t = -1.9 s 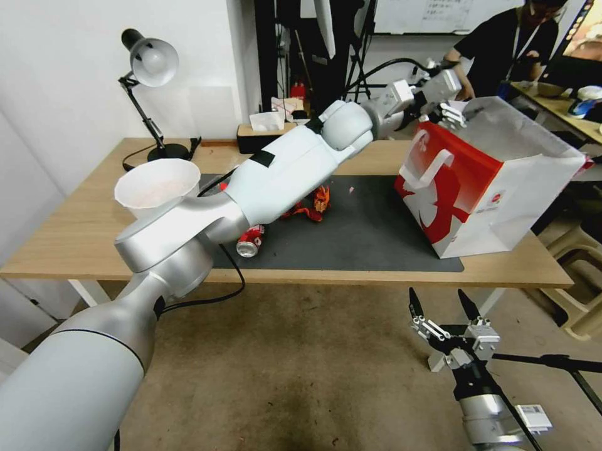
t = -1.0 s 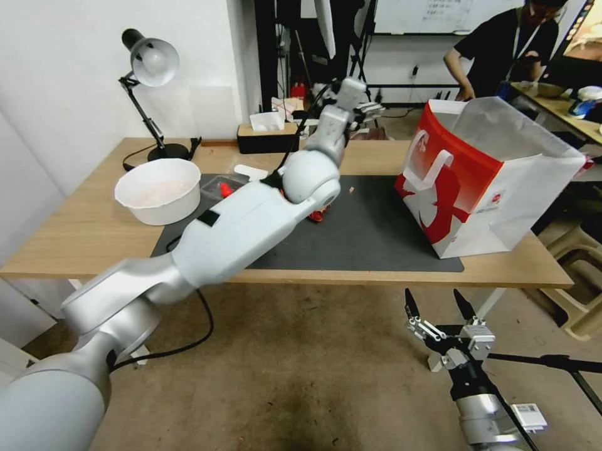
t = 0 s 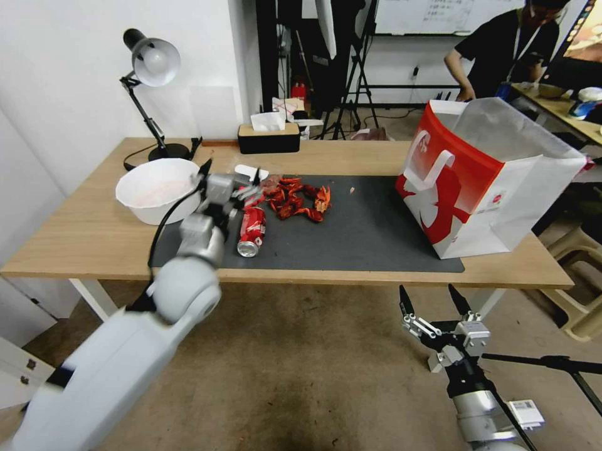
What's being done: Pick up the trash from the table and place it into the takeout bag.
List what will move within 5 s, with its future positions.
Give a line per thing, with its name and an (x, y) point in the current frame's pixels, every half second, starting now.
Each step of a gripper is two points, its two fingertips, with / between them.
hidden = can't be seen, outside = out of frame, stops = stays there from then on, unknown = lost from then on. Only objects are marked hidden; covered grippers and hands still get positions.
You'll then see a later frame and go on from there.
robot's left gripper: (210, 164)/(256, 173) (181, 221)/(229, 227) (178, 237)/(225, 242) (176, 269)/(221, 272) (180, 272)/(224, 276) (181, 265)/(225, 268) (195, 235)/(237, 233) (219, 225)/(258, 222) (228, 225)/(266, 223) (241, 236)/(273, 235) (246, 234)/(263, 233)

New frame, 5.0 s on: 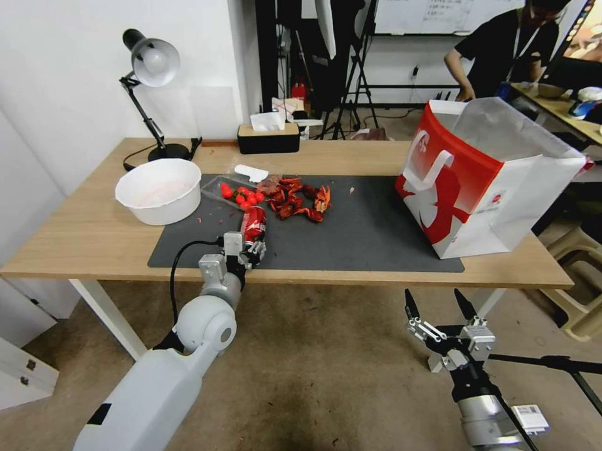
red soda can: (252, 230) (270, 191) (320, 134) (403, 97) (483, 86) (509, 83) hidden hidden hidden hidden hidden
robot's left gripper: (246, 234)/(263, 233) (263, 195)/(280, 197) (315, 134)/(333, 138) (399, 103)/(419, 109) (449, 96)/(471, 104) (466, 91)/(489, 101) (476, 79)/(507, 118) (484, 69)/(518, 109) (352, 83)/(395, 104) (252, 140)/(296, 151) (203, 197)/(250, 204)

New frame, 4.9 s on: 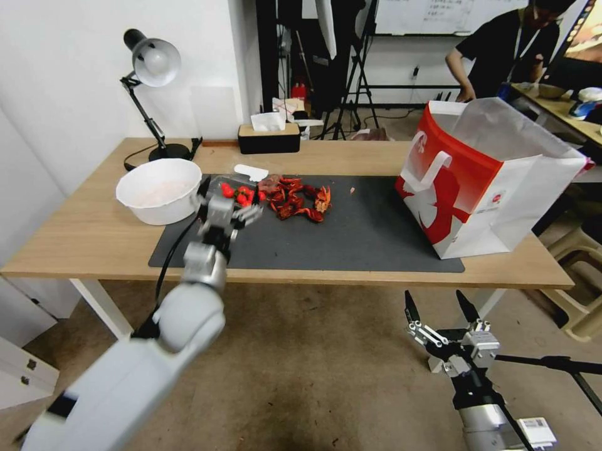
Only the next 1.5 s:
robot's left gripper: (210, 183)/(256, 191) (197, 233)/(245, 238) (189, 274)/(238, 275) (187, 285)/(234, 283)

